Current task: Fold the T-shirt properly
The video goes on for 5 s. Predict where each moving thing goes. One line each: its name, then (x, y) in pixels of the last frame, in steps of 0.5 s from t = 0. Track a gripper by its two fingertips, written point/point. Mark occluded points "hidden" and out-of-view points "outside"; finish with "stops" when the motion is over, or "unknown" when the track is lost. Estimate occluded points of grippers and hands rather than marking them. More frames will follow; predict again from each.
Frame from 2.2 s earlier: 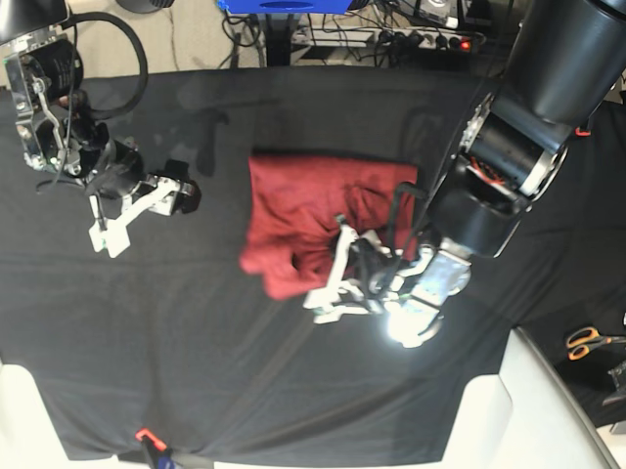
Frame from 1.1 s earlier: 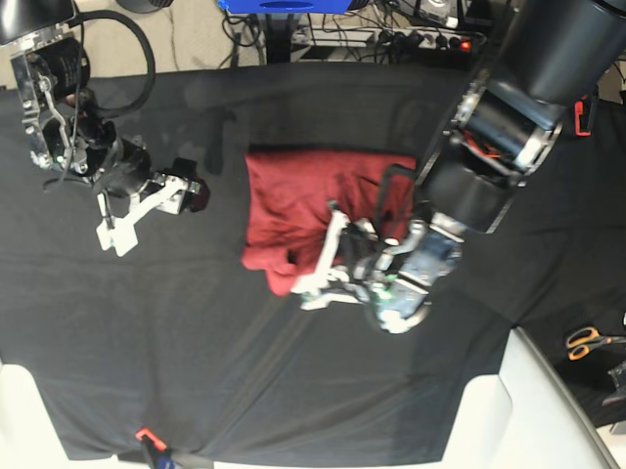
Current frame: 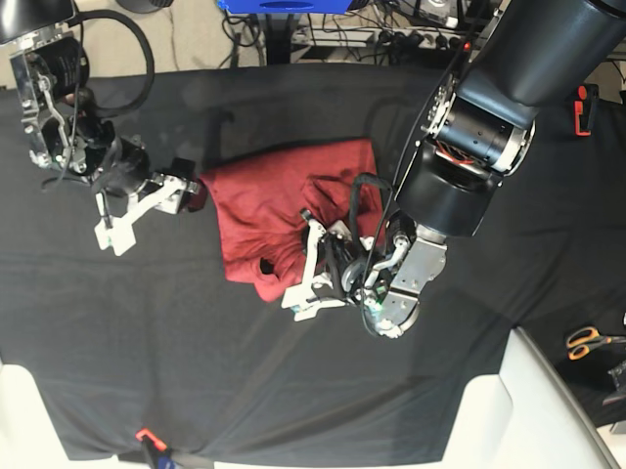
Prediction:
robot's left gripper: (313, 240)/(308, 234) (294, 242)/(291, 236) (295, 243)/(292, 236) (312, 255)/(303, 236) (315, 298)/(299, 258) (325, 319)/(309, 279) (334, 324)/(317, 285) (334, 318)/(317, 280) stops
robot's right gripper: (197, 211)/(168, 202) (198, 204)/(169, 195) (198, 205)/(169, 196) (198, 200)/(169, 191) (198, 200)/(169, 191) (198, 202)/(169, 193) (208, 205)/(178, 198) (263, 222)/(229, 223) (319, 201)/(316, 202) (328, 219)/(326, 220) (319, 225)/(316, 224)

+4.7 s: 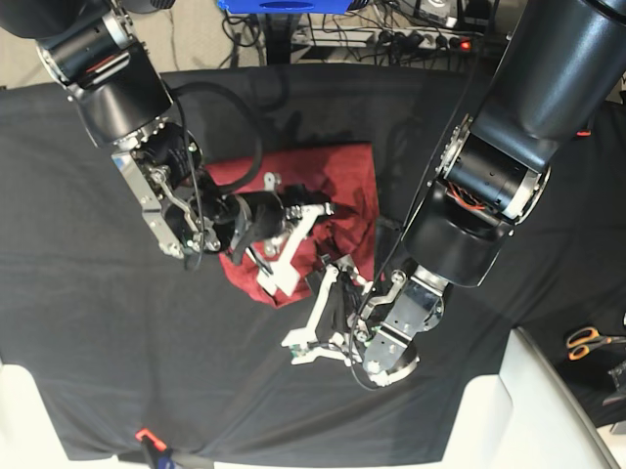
robot's left gripper: (336, 316)/(319, 278) (336, 316)/(319, 278) (343, 325)/(325, 287) (351, 351)/(331, 314) (391, 370)/(363, 338) (474, 268)/(474, 268) (542, 179)/(542, 179) (527, 150)/(526, 150) stops
robot's right gripper: (325, 216)/(323, 216) (319, 237)/(316, 237) (338, 258)/(336, 257) (347, 274)/(344, 273) (331, 299)/(328, 299) (247, 302)/(243, 302) (276, 298)/(226, 302) (257, 305)/(219, 309) (272, 298)/(235, 305) (271, 289)/(235, 296) (260, 298)/(242, 302)

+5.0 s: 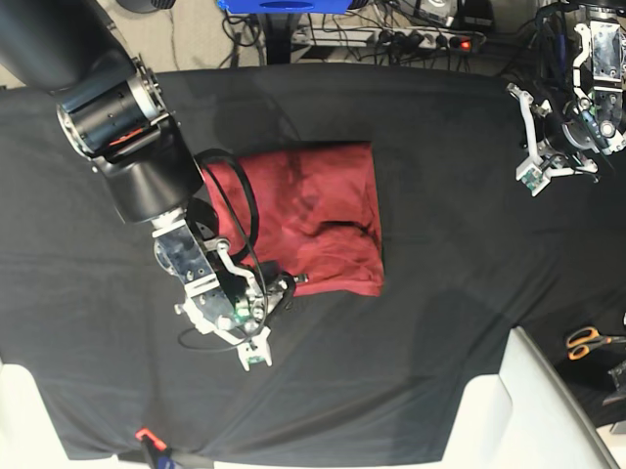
robot's left gripper: (527, 149)/(527, 149) (527, 142)/(527, 142) (527, 142)/(527, 142) (513, 144)/(513, 144) (461, 111)/(461, 111) (446, 57)/(445, 57) outside outside (396, 8)/(396, 8) (410, 38)/(410, 37) (415, 38)/(414, 38)
robot's right gripper: (263, 298)/(240, 302) (250, 304)/(247, 305) (245, 311)/(242, 311) (256, 309)/(253, 310) (161, 287)/(158, 287) (101, 195)/(98, 195) (71, 89)/(68, 89) (111, 24)/(109, 24) outside outside outside

